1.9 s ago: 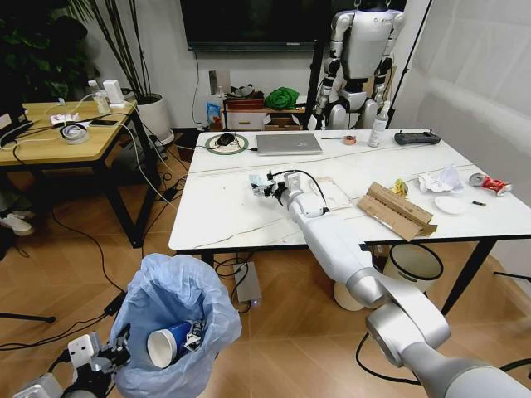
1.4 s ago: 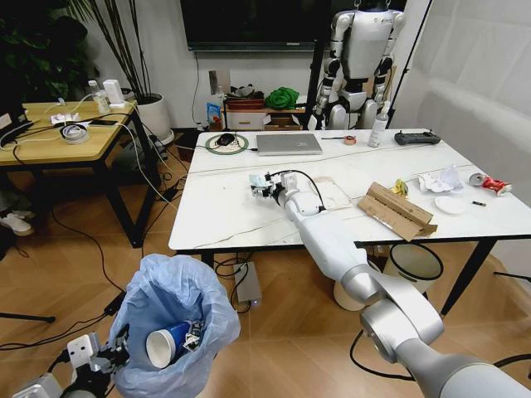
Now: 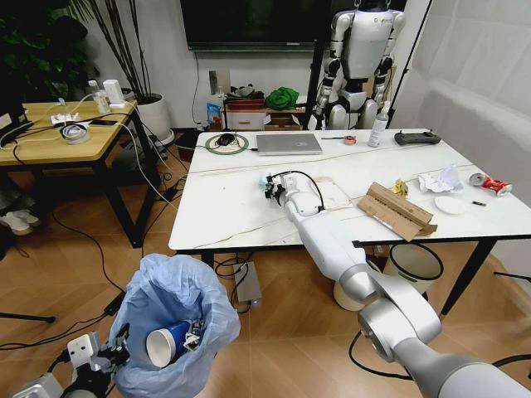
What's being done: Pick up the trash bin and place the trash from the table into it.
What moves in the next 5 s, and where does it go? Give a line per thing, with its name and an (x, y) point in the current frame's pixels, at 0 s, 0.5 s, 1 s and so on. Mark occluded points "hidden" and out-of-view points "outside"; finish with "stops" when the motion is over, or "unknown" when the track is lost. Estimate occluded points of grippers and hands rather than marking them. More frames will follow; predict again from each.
trash bin with blue liner: (173, 327) (174, 326) (175, 324) (175, 322) (177, 321) (177, 319) (180, 321) (189, 320) (193, 313) (200, 313) (205, 313)
light blue face mask: (267, 182) (263, 175) (211, 227) (158, 279) (177, 283) (184, 311) (191, 311) (200, 311) (203, 305) (209, 305) (213, 305)
brown cardboard piece: (397, 211) (397, 211) (397, 211) (397, 211) (397, 211) (397, 211) (397, 211) (397, 211) (397, 211) (396, 211) (384, 211)
blue paper cup: (169, 344) (171, 342) (171, 339) (172, 337) (173, 336) (174, 333) (176, 336) (183, 335) (187, 327) (193, 327) (198, 327)
robot's left gripper: (123, 332) (124, 330) (125, 328) (124, 325) (127, 324) (127, 321) (128, 322) (138, 320) (143, 310) (151, 310) (157, 310)
robot's right gripper: (269, 185) (263, 179) (189, 211) (180, 294) (199, 285) (210, 296) (220, 278) (296, 216) (373, 216) (410, 235) (412, 244)

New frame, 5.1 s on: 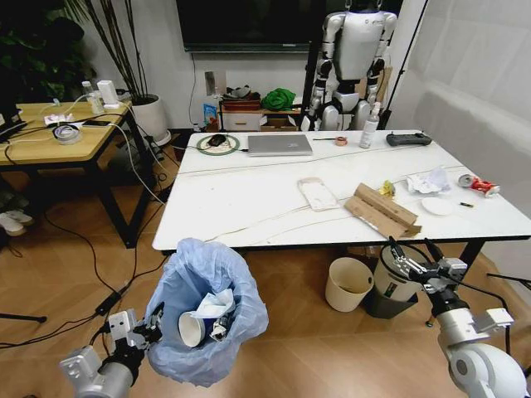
trash bin with blue liner: (206, 313) (209, 316) (211, 317) (205, 316) (199, 317) (194, 318) stops
light blue face mask: (214, 305) (217, 308) (219, 308) (214, 308) (208, 309) (204, 310) stops
brown cardboard piece: (382, 211) (349, 212) (312, 211) (312, 211) (312, 211) (312, 211) (312, 211) (310, 211) (308, 211) (301, 202) (261, 231)
flat white plastic package: (318, 194) (290, 193) (257, 193) stops
crumpled yellow wrapper: (386, 191) (356, 190) (323, 190) stops
blue paper cup: (199, 327) (202, 330) (204, 330) (199, 331) (193, 332) (188, 333) stops
robot's left gripper: (157, 310) (161, 313) (162, 314) (160, 313) (151, 317) (143, 318) (142, 316) stops
robot's right gripper: (412, 244) (408, 248) (406, 248) (399, 235) (370, 202) (342, 216) (339, 223) (337, 219) (331, 223) (334, 205) (307, 231)

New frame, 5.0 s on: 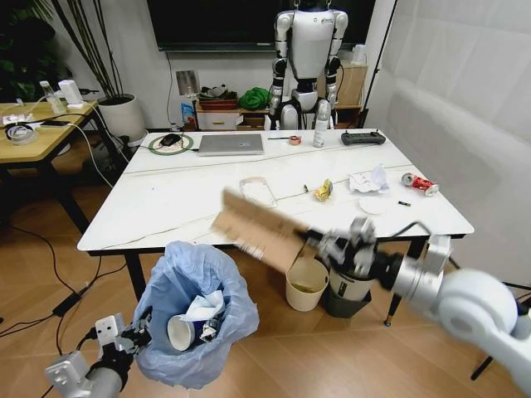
trash bin with blue liner: (195, 315) (199, 315) (202, 315) (203, 316) (205, 315) (207, 317) (206, 315) (207, 316) (208, 316) (202, 327) (197, 326)
brown cardboard piece: (261, 231) (229, 276) (216, 303) (230, 299) (223, 302) (209, 291) (211, 297) (219, 311) (215, 313) (206, 324) (202, 322)
blue paper cup: (189, 330) (193, 330) (196, 330) (198, 331) (199, 330) (201, 331) (200, 330) (200, 331) hidden hidden hidden
robot's left gripper: (145, 315) (149, 312) (154, 314) (154, 313) (157, 313) (158, 315) (156, 313) (157, 313) (159, 314) (153, 327) (150, 327)
robot's right gripper: (307, 231) (269, 296) (254, 296) (279, 298) (265, 302) (249, 287) (250, 293) (261, 298) (269, 301) (287, 267) (313, 229)

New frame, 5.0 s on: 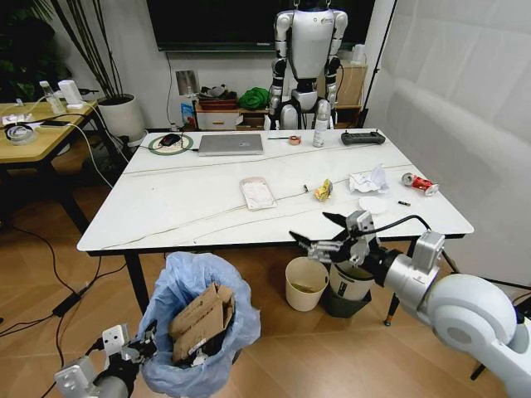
trash bin with blue liner: (197, 326) (195, 326) (192, 326) (189, 327) (189, 327) (189, 326) (189, 325) (190, 323) (192, 321) stops
brown cardboard piece: (202, 322) (198, 321) (195, 321) (192, 320) (191, 320) (191, 320) (191, 318) (191, 317) (194, 316) stops
flat white plastic package: (257, 193) (257, 193) (257, 193) (257, 193) (257, 193) (257, 193) (255, 193) (247, 192) (237, 182) (219, 198) (196, 235)
robot's left gripper: (150, 327) (154, 332) (140, 331) (139, 330) (138, 330) (139, 330) (138, 329) (138, 328) (142, 327) (144, 324) (143, 322)
robot's right gripper: (313, 229) (322, 204) (297, 195) (270, 199) (260, 196) (259, 198) (260, 199) (259, 202) (249, 185) (243, 197) (208, 254)

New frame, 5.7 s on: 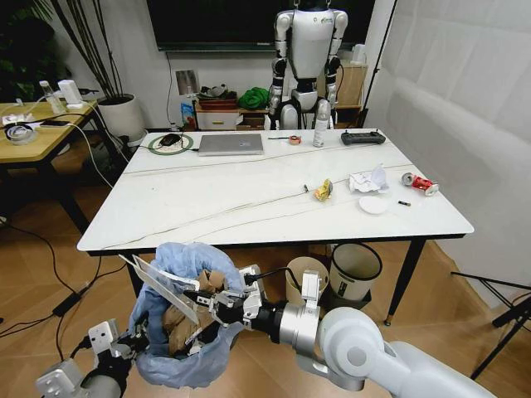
trash bin with blue liner: (189, 315) (189, 315) (189, 314) (190, 313) (200, 320) (204, 313) (207, 310) (215, 313) (218, 315) stops
brown cardboard piece: (192, 312) (193, 311) (194, 311) (196, 308) (207, 315) (211, 309) (213, 308) (221, 311) (224, 313) stops
flat white plastic package: (163, 287) (169, 302) (174, 314) (178, 315) (191, 328) (195, 321) (197, 318) (205, 322) (208, 324) stops
crumpled yellow wrapper: (323, 190) (323, 190) (323, 190) (323, 190) (323, 190) (323, 190) (323, 190) (318, 190) (303, 191) (287, 191) (276, 190)
robot's left gripper: (142, 320) (143, 319) (142, 319) (144, 319) (153, 324) (157, 316) (161, 311) (168, 315) stops
robot's right gripper: (195, 296) (196, 299) (196, 301) (204, 289) (251, 228) (354, 203) (397, 227) (394, 243) (393, 246) (392, 247) (386, 237)

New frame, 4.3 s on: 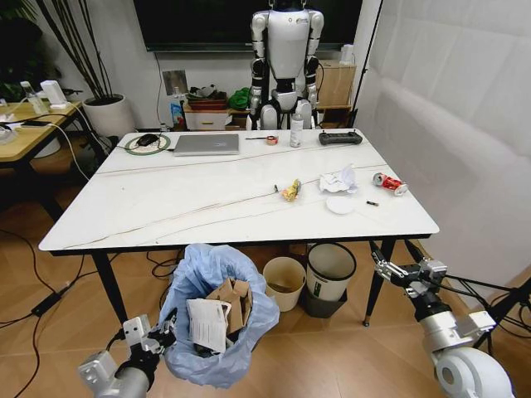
trash bin with blue liner: (218, 315) (218, 317) (215, 320) (209, 323) (206, 324) (205, 322) stops
brown cardboard piece: (224, 313) (225, 315) (223, 318) (218, 321) (215, 320) (214, 319) (213, 317) stops
flat white plastic package: (209, 324) (209, 326) (205, 330) (199, 334) (196, 334) (194, 333) (193, 331) (192, 329) (192, 328) stops
crumpled yellow wrapper: (291, 191) (280, 190) (274, 190) (274, 190) (274, 190) (274, 190) (274, 190) (273, 189) (257, 195) (222, 211) (187, 228)
robot's left gripper: (171, 316) (171, 316) (167, 321) (158, 326) (156, 326) (154, 324) (152, 322) (152, 321) (151, 320) stops
robot's right gripper: (392, 246) (390, 243) (370, 209) (325, 177) (282, 186) (277, 187) (277, 191) (277, 193) (276, 195) (242, 178) (202, 226)

